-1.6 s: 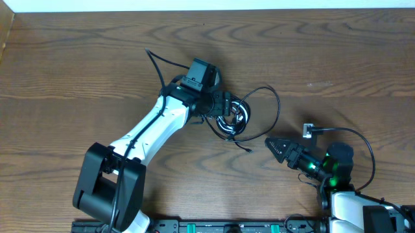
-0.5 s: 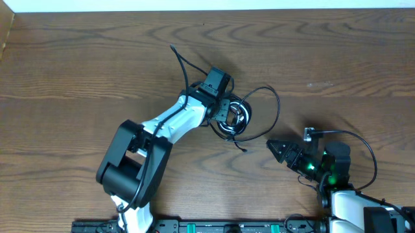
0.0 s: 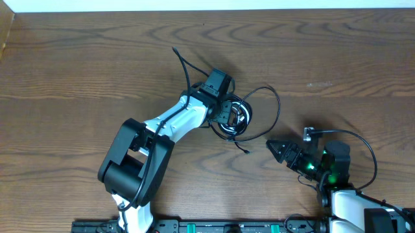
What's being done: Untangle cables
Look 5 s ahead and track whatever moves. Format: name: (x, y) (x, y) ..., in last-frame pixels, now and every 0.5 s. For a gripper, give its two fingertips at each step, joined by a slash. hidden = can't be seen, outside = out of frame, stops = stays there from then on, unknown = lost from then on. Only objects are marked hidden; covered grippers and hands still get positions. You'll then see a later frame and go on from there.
black cable: (243, 116) (245, 116) (244, 113) (241, 111) (244, 118) (248, 125) (246, 126) (248, 129) (248, 124) (249, 121) (246, 118)
white cable: (234, 116) (237, 116) (237, 107) (236, 98) (240, 107) (245, 114) (238, 115) (238, 117) (241, 111) (246, 107) (240, 101)
robot's left gripper: (213, 111)/(227, 114) (225, 111)/(228, 112) (224, 107)/(225, 107) (220, 94)/(222, 94) (227, 102)/(228, 103) (235, 110)/(236, 111) (224, 110)/(225, 110) (227, 114)/(228, 114) (232, 102)/(233, 102) (235, 103)/(236, 104) (232, 96)/(233, 96)
robot's right gripper: (268, 143)/(279, 150) (268, 143)/(280, 151) (269, 144)/(279, 151) (263, 141)/(270, 139) (268, 120)/(270, 121) (267, 110)/(268, 111) (271, 105)/(271, 105) (281, 104)/(281, 104) (269, 115)/(276, 121) (258, 125)/(265, 121) (263, 124)/(271, 129)

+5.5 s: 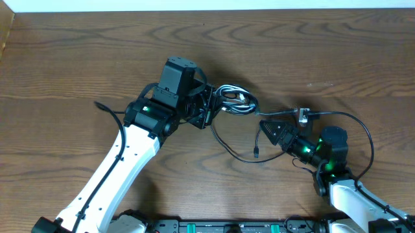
black cable: (246, 119) (242, 125) (238, 127) (235, 116) (243, 118) (253, 122) (255, 127) (250, 131) (255, 137) (255, 138) (251, 138)
white cable: (235, 100) (228, 110) (221, 114) (221, 104) (233, 107) (246, 112) hidden hidden hidden hidden (253, 130)
robot's left gripper: (223, 101)/(223, 99) (218, 115)/(218, 113) (211, 112)/(212, 110) (211, 98)/(213, 97) (222, 103)/(223, 103) (238, 113)/(239, 114) (246, 118)/(248, 119) (257, 127)/(259, 128) (274, 138)/(275, 139) (265, 118)/(266, 119) (262, 115)/(263, 116)
robot's right gripper: (261, 123)/(271, 131) (260, 123)/(266, 136) (257, 128)/(257, 136) (256, 132)/(258, 133) (258, 128)/(258, 126) (262, 115)/(260, 117) (263, 110)/(261, 114) (265, 110)/(264, 115) (270, 111)/(270, 111) (259, 121)/(263, 122) (250, 133)/(255, 130)

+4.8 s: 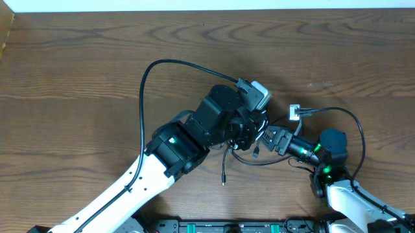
black cable: (252, 137) (251, 140) (251, 137) (247, 137) (245, 140) (245, 140) (249, 139) (253, 137) (257, 137) (262, 138) (266, 139)
white cable: (254, 127) (251, 135) (255, 132) (248, 131) (241, 133) (238, 133) (240, 129) (242, 125) (246, 123) (252, 124) (258, 125)
robot's left gripper: (263, 115)/(264, 116) (261, 114)/(262, 115) (253, 109)/(256, 111) (235, 105)/(259, 119) (236, 102)/(261, 116) (238, 101)/(263, 112) (222, 111)/(247, 121) (218, 117)/(240, 126) (225, 119)/(244, 129) (233, 123)/(251, 132) (242, 128)/(250, 132)
robot's right gripper: (252, 128)/(257, 127) (250, 136)/(253, 132) (250, 150)/(249, 141) (250, 150)/(249, 140) (250, 144)/(250, 138) (252, 133)/(252, 133) (256, 120)/(256, 120) (250, 112)/(250, 112) (251, 115)/(251, 115) (255, 113)/(255, 113) (255, 113)/(255, 113)

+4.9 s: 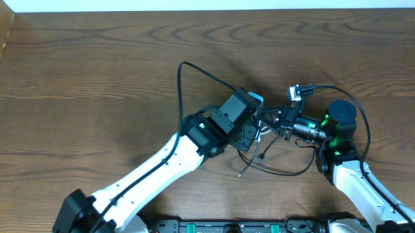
black cable: (266, 138) (267, 140) (267, 142) (268, 144) (267, 138) (267, 135) (268, 136) (258, 132) (234, 121) (223, 117) (222, 119)
white cable: (257, 124) (259, 126) (260, 127) (262, 129) (256, 119) (253, 115) (256, 117) (242, 111) (219, 98) hidden (191, 93)
robot's left gripper: (240, 125)/(254, 133) (222, 116)/(223, 116) (209, 103)/(211, 103) (171, 86)/(172, 86) (193, 98)/(218, 97) (217, 101)/(239, 110) (227, 102)/(248, 112) (213, 96)/(232, 101) (175, 79)/(177, 79) (169, 83)/(197, 77) (157, 97)/(177, 81)
robot's right gripper: (255, 113)/(255, 113) (259, 113)/(259, 113) (273, 127)/(273, 127) (288, 127)/(288, 127) (267, 101)/(267, 101) (264, 107)/(264, 107) (268, 108)/(268, 108) (268, 110)/(268, 110) (267, 111)/(267, 111) (264, 112)/(264, 113) (257, 119)/(262, 118)

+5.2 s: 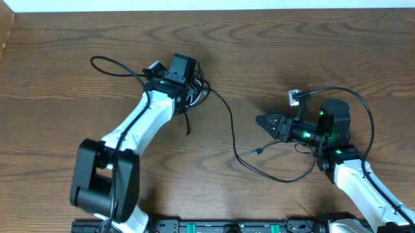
black cable: (222, 119) (222, 119) (211, 117) (206, 129) (212, 134) (216, 138) (220, 136) (222, 136) (223, 135) (227, 135) (236, 133)
white cable: (191, 93) (190, 93) (180, 91) (187, 102) (203, 118) (208, 126) (215, 120) (220, 120) (220, 120) (220, 120) (225, 120)
robot's left gripper: (164, 101)/(180, 87) (175, 86)/(176, 85) (158, 57)/(159, 56) (186, 71)/(187, 70) (216, 84)/(217, 84) (225, 109)/(225, 108) (221, 93)/(222, 93) (227, 97)/(227, 97) stops
robot's right gripper: (257, 119)/(262, 118) (257, 122)/(263, 123) (256, 123)/(261, 124) (240, 131)/(246, 130) (238, 133)/(245, 132) (240, 134)/(247, 135) (242, 136)/(252, 139) (243, 134)/(255, 136) (221, 143)/(237, 139) (206, 130)/(228, 123) (211, 128)/(211, 128)

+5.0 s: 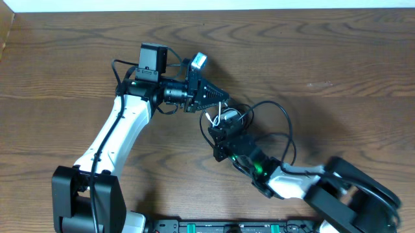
black cable: (236, 133) (251, 136) (257, 142) (260, 144) (268, 140) (269, 140) (267, 137) (246, 126) (254, 131) (261, 143) (268, 152)
white cable: (225, 120) (238, 124) (244, 129) (249, 129) (259, 120) (261, 119) (257, 116) (234, 102) (247, 110) (256, 119) (268, 132)
robot's left gripper: (227, 97)/(228, 97) (212, 97)/(222, 91) (192, 124)/(214, 110) (212, 128)/(236, 129) (232, 115)/(258, 124) (254, 119)/(259, 121) (249, 117)/(250, 117) (225, 102)/(227, 101) (236, 109)/(237, 109) (249, 118)/(250, 118) (222, 95)/(222, 95)
robot's right gripper: (211, 128)/(211, 128) (226, 134)/(226, 134) (252, 118)/(252, 118) (254, 106)/(254, 106) (273, 98)/(273, 98) (271, 98)/(271, 98) (269, 98)/(269, 100) (269, 96)/(275, 101) (260, 110)/(271, 112) (272, 116)/(279, 118) (295, 129)/(304, 134)

